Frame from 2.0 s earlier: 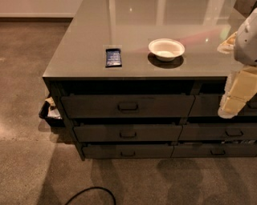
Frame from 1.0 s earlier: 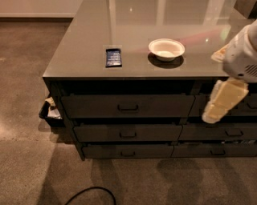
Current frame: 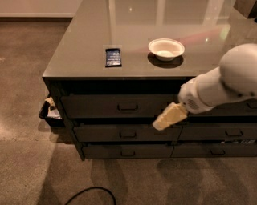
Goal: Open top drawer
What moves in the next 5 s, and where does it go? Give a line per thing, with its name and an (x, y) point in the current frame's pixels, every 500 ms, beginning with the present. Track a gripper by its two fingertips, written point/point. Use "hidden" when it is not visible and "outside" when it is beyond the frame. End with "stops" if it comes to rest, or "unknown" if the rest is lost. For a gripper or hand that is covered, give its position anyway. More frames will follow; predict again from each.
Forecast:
robot gripper with yellow fingers: (156, 127)/(170, 106) (142, 120)/(157, 103) (142, 118)/(157, 102) (140, 115)/(154, 101) (135, 109)/(149, 99) (140, 105)/(152, 98) (148, 100)/(157, 96) (149, 96)/(157, 94) (147, 96)/(155, 93) (145, 95)/(153, 92) (142, 92)/(151, 91)

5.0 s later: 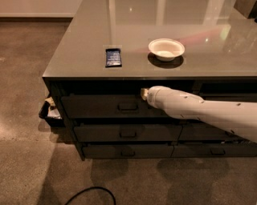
dark gray drawer: (128, 106) (128, 106) (128, 106) (128, 106) (128, 106) (128, 106) (128, 108) (128, 111) (128, 113) (128, 116) (128, 120)
robot gripper with yellow fingers: (142, 92)/(151, 91) (140, 92)/(149, 90) (139, 92)/(148, 90) (139, 92)/(148, 90) (139, 92)/(148, 90) (139, 93)/(148, 91) (141, 95)/(149, 93) (141, 100)/(150, 97) (142, 103)/(151, 100) (143, 108)/(152, 104) (145, 115)/(154, 109)

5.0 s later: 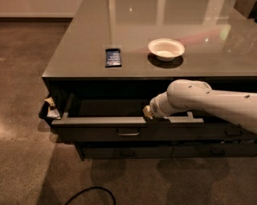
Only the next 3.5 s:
dark gray drawer: (128, 120) (128, 123) (128, 126) (128, 129) (128, 131) (128, 132) (128, 134) (128, 138)
robot gripper with yellow fingers: (145, 115)/(154, 109) (147, 119)/(155, 113) (150, 127)/(157, 119) (151, 133)/(158, 122) (153, 135)/(159, 123) (153, 136)/(160, 123) (150, 141)/(158, 124) (147, 147)/(157, 124)

